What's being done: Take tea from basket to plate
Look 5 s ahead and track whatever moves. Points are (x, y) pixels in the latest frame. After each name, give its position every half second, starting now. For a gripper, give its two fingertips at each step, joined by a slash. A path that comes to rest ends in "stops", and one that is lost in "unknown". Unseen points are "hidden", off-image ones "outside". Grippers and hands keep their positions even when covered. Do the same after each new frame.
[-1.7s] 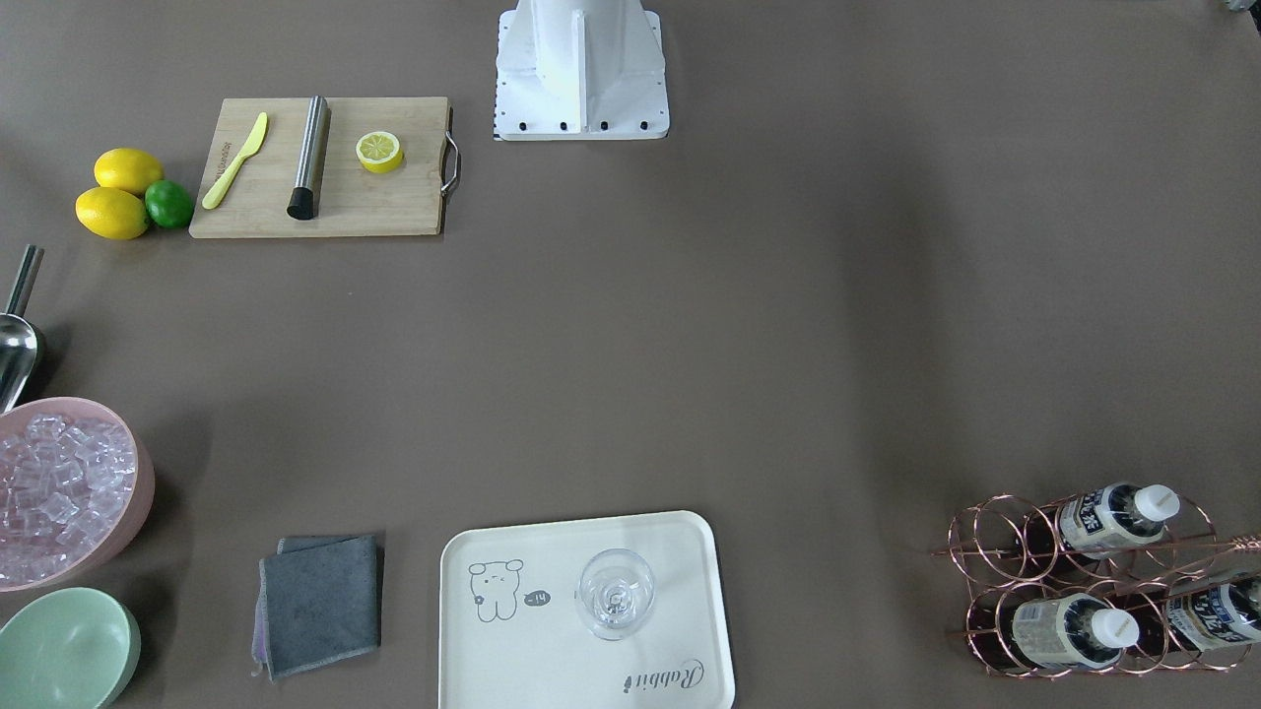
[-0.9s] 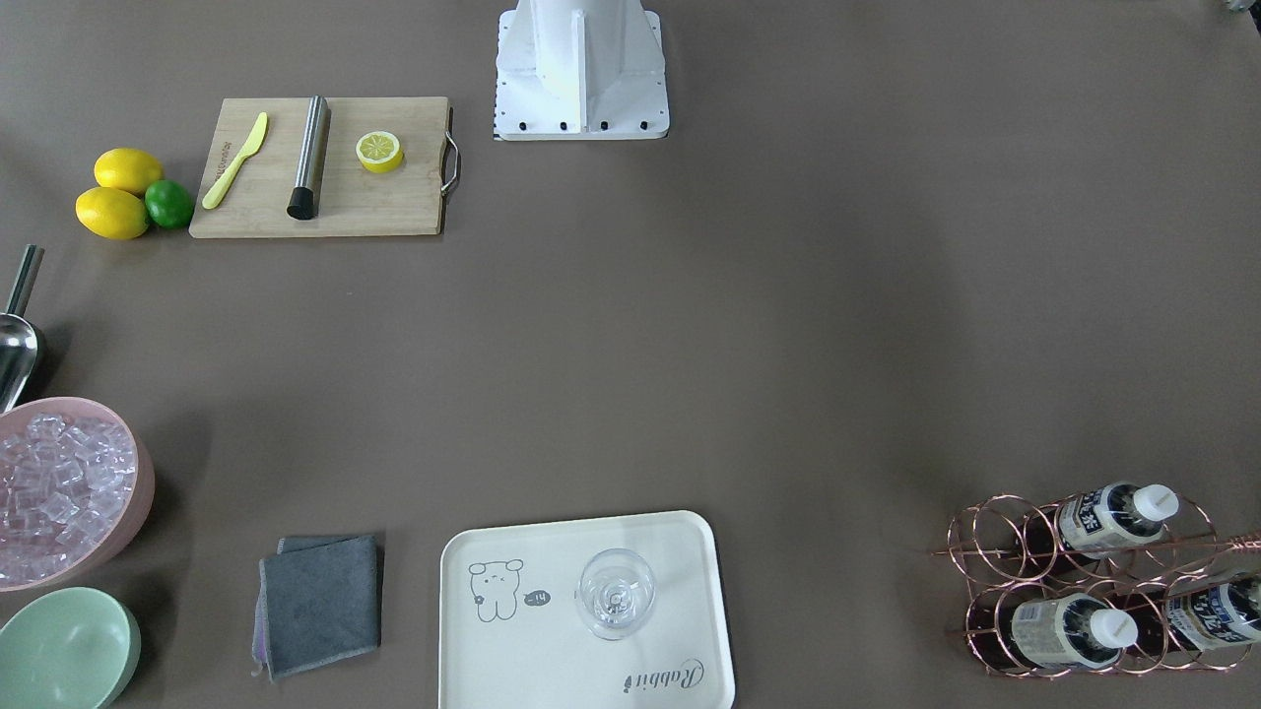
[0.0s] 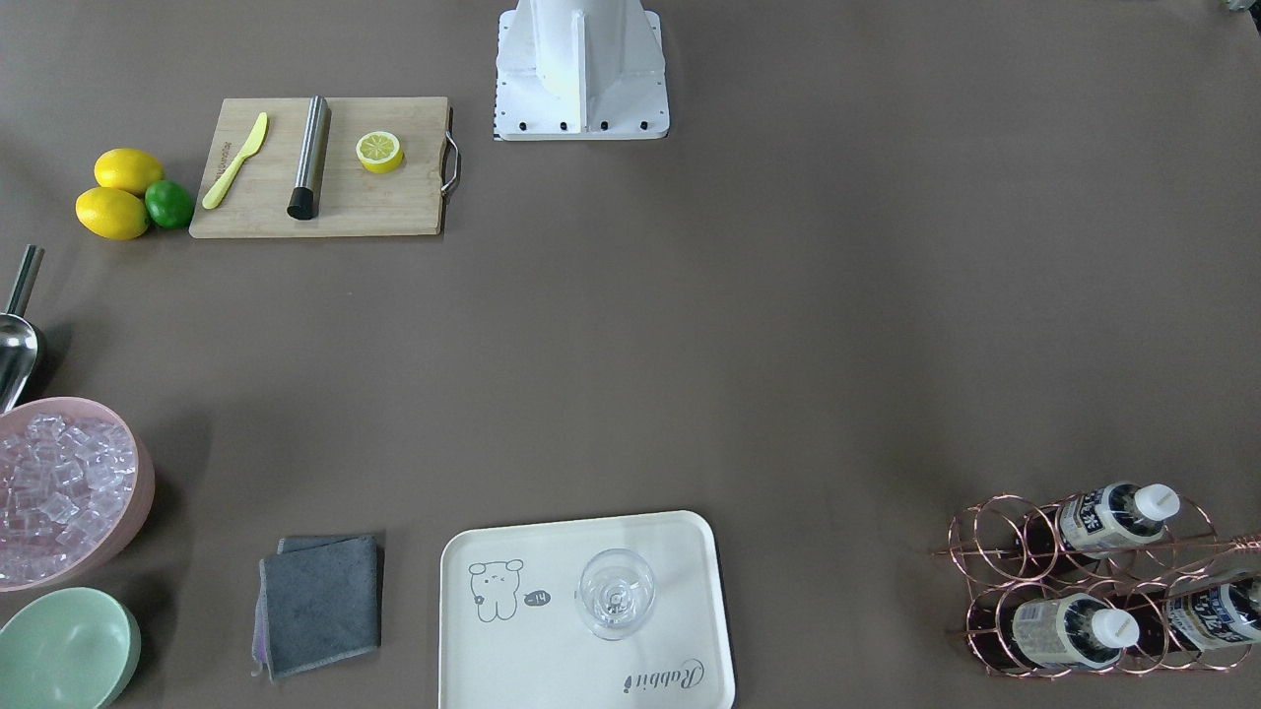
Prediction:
copper wire basket: (1107, 585) (1107, 585) (1107, 585) (1107, 585) (1107, 583) (1107, 578) (1107, 573) (1087, 533) (1050, 464) (1014, 395) (883, 348)
white-capped tea bottle: (1050, 632) (1050, 632) (1050, 632) (1050, 632) (1051, 631) (1051, 627) (1052, 624) (1032, 586) (995, 520) (959, 454) (822, 398)
white-capped tea bottle: (1097, 522) (1097, 522) (1097, 522) (1097, 522) (1098, 520) (1099, 515) (1101, 510) (1080, 471) (1040, 404) (1000, 336) (876, 299)
white-capped tea bottle: (1204, 618) (1204, 618) (1204, 618) (1204, 618) (1204, 616) (1205, 610) (1206, 605) (1188, 562) (1155, 488) (1122, 414) (982, 375)
robot's left gripper: outside outside outside outside outside/(1254, 496) outside outside outside outside/(1251, 389) (1196, 306)/(1174, 283) (951, 269)/(941, 248)

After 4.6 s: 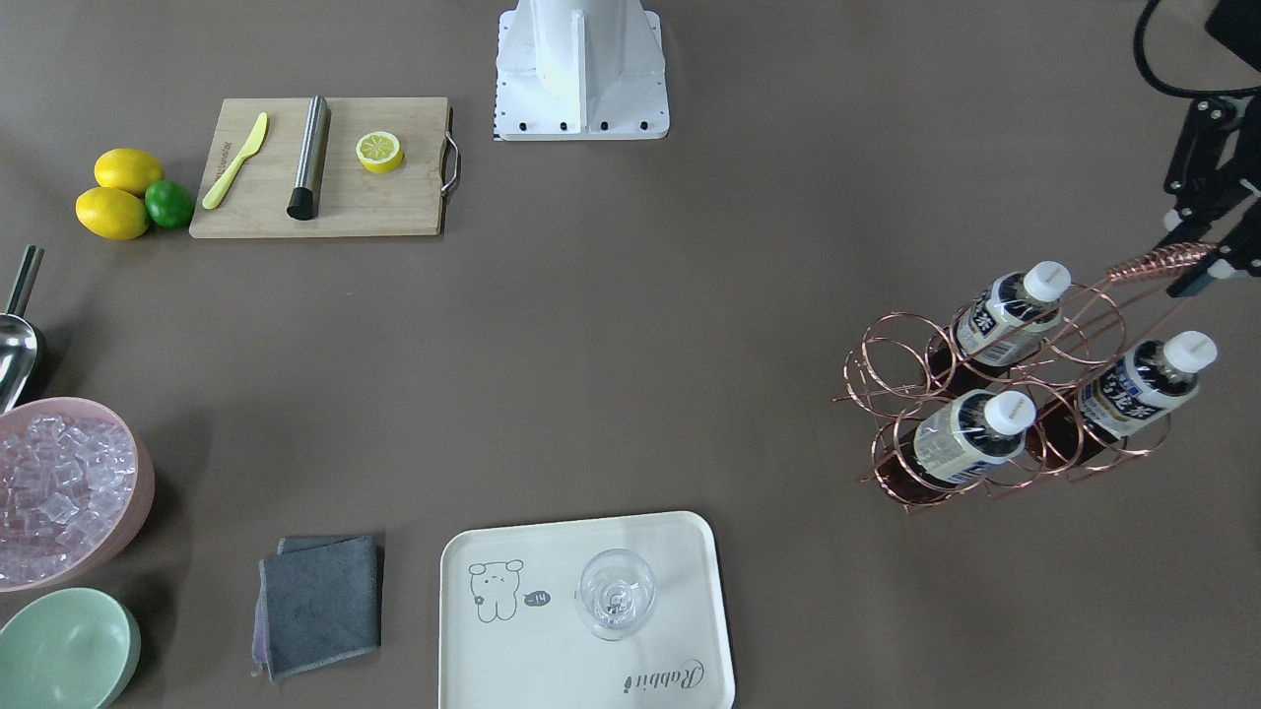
copper wire basket: (1009, 386) (863, 342) (726, 298) (656, 252) (643, 247) (632, 244) stops
white-capped tea bottle: (954, 445) (802, 391) (659, 337) (591, 287) (579, 283) (568, 281) (563, 290) (564, 288) stops
white-capped tea bottle: (995, 327) (858, 294) (728, 260) (657, 216) (643, 211) (630, 209) stops
white-capped tea bottle: (1117, 404) (961, 370) (814, 335) (738, 285) (725, 278) (712, 274) (706, 285) (707, 282) (708, 276) stops
robot's left gripper: (1166, 297)/(1146, 275) (922, 265)/(914, 244) (771, 209)/(766, 191) (693, 170)/(690, 153) (660, 153)/(657, 137) (651, 162)/(648, 146) (648, 165)/(645, 149) stops
robot's right gripper: outside outside (143, 410)/(90, 383) (289, 367)/(239, 332) (362, 329)/(309, 295) (390, 317)/(336, 285) (480, 323)/(422, 286) (554, 301)/(492, 264) (569, 280)/(506, 242) (579, 269)/(516, 230) (596, 265)/(537, 228)

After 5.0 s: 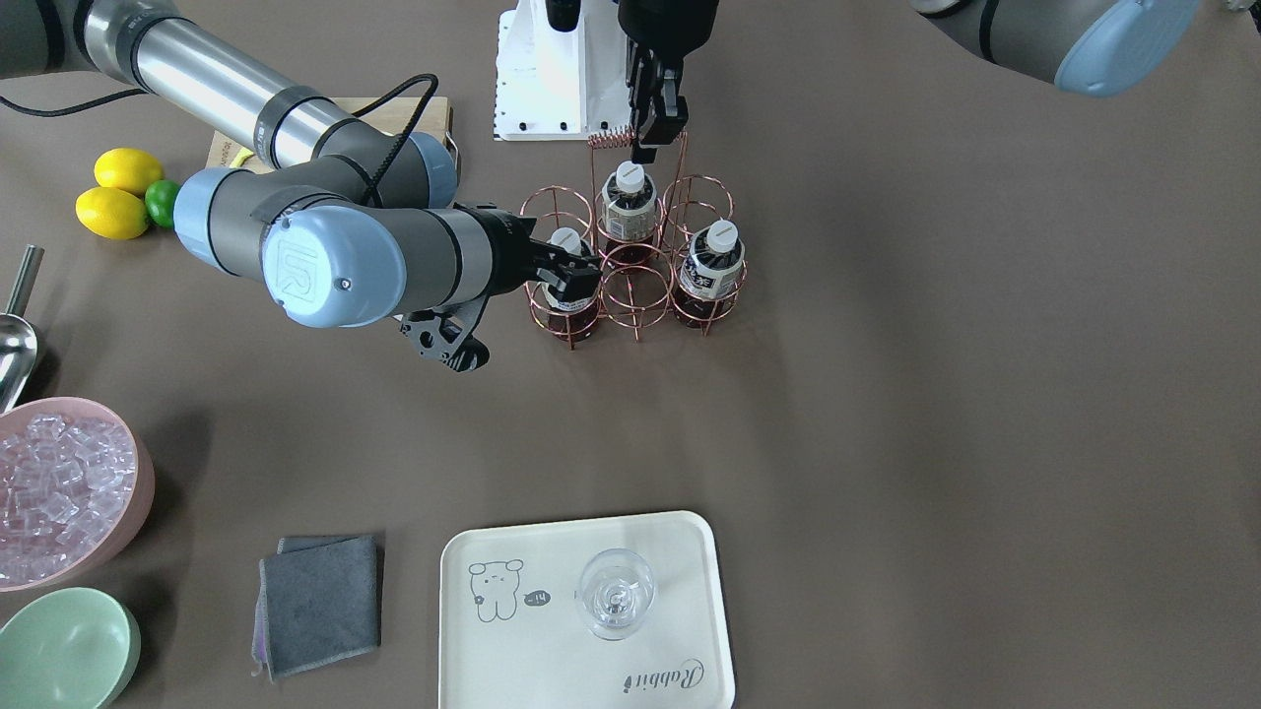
copper wire basket: (633, 250) (633, 250) (631, 252) (628, 256) (625, 261) (623, 267) (624, 270) (626, 271) (674, 288) (773, 321) (873, 354)
white-capped tea bottle: (569, 282) (569, 282) (570, 277) (571, 265) (573, 254) (550, 258) (532, 315) (522, 399) (497, 450) (458, 464) (419, 478)
white-capped tea bottle: (628, 213) (628, 213) (627, 214) (624, 219) (622, 223) (618, 230) (620, 234) (626, 237) (677, 253) (778, 284) (880, 314)
white-capped tea bottle: (709, 270) (709, 270) (709, 269) (708, 268) (708, 266) (701, 284) (702, 296) (709, 299) (765, 320) (874, 358) (982, 397)
robot's left gripper: (642, 167)/(639, 151) (642, 167)/(639, 152) (643, 168)/(640, 152) (642, 168)/(639, 152) (643, 168)/(640, 152) (643, 168)/(640, 152) (642, 166)/(639, 150) (656, 167)/(652, 152) (702, 180)/(695, 164) (799, 198)/(791, 180) (967, 243)/(958, 223)
robot's right gripper: (596, 265)/(536, 228) (591, 252)/(555, 228) (585, 248)/(562, 233) (592, 247)/(569, 230) (598, 218)/(574, 200) (566, 192)/(540, 171) (514, 240)/(487, 223) (511, 317)/(483, 310) (498, 363)/(469, 359) (433, 407)/(406, 395) (386, 443)/(363, 423)

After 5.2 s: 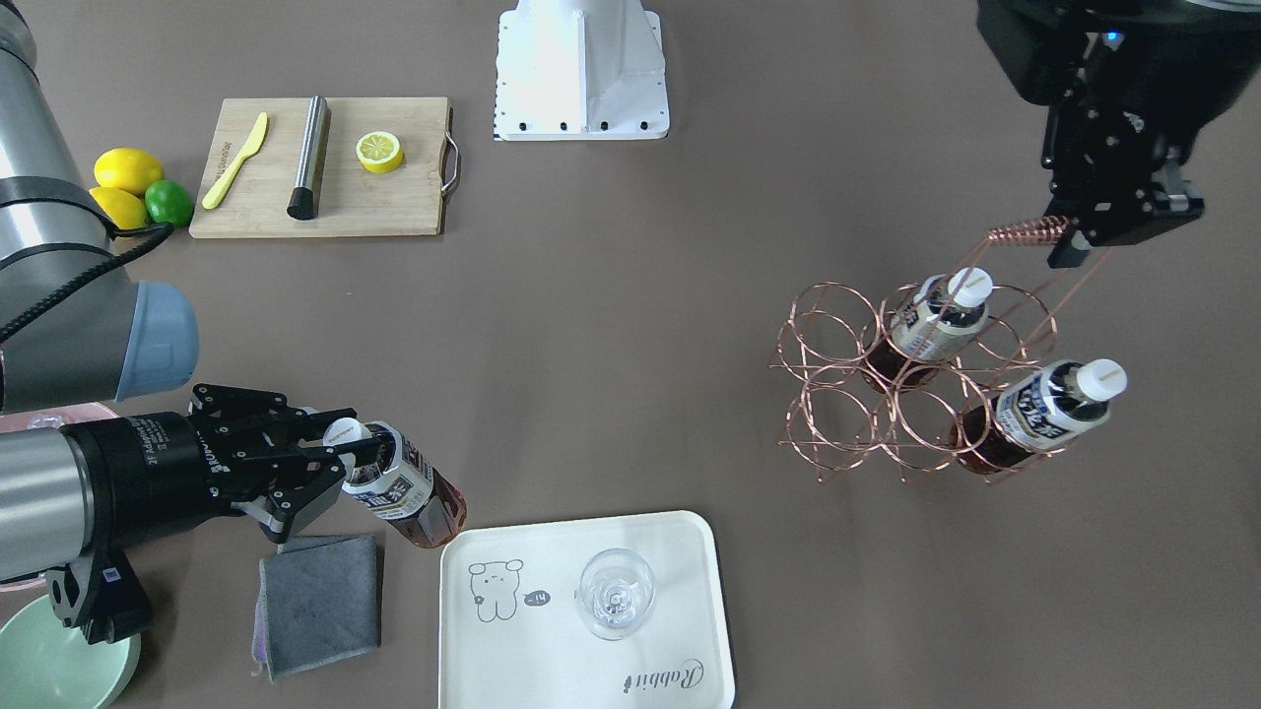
copper wire basket: (920, 370) (1027, 391) (1089, 425) (1128, 465) (1167, 506) (1181, 521) (1186, 524) (1187, 524) (1185, 522) stops
white-capped tea bottle: (400, 484) (397, 489) (404, 511) (417, 543) (430, 575) (431, 596) (427, 611) (431, 622) (441, 628) stops
white-capped tea bottle: (928, 329) (1034, 344) (1096, 376) (1135, 418) (1174, 460) (1192, 477) (1200, 482) (1201, 483) (1195, 482) (1190, 478) (1185, 471)
white-capped tea bottle: (1034, 416) (1140, 424) (1195, 458) (1224, 505) (1252, 551) (1259, 569) (1259, 575) (1259, 575) (1259, 571) stops
robot's left gripper: (1052, 268)/(1041, 246) (1221, 309)/(1205, 285) outside outside outside outside outside outside outside outside outside
robot's right gripper: (380, 447)/(359, 423) (373, 452)/(353, 426) (373, 461)/(351, 438) (418, 453)/(389, 444) (419, 472)/(387, 471) (406, 504)/(372, 511) (398, 513)/(364, 522) (407, 521)/(372, 531) (417, 527)/(382, 538) stops

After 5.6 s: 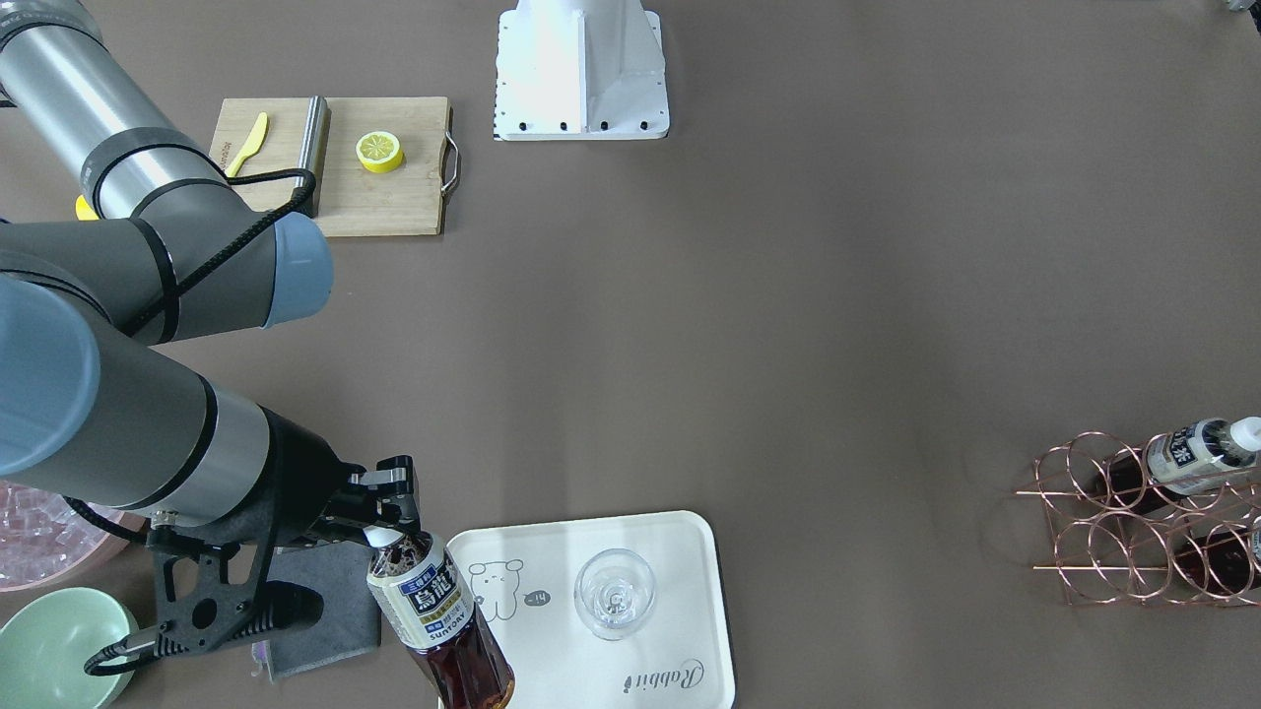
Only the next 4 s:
white-capped tea bottle: (441, 630) (437, 597) (433, 563) (442, 551) (459, 554) (476, 556) (486, 558) stops
robot's right gripper: (416, 524)/(382, 534) (442, 493)/(411, 490) (422, 486)/(394, 476) (434, 502)/(407, 489) (464, 509)/(436, 496) (474, 505)/(445, 492) (477, 506)/(445, 492) (488, 523)/(414, 493) (484, 529)/(404, 498)

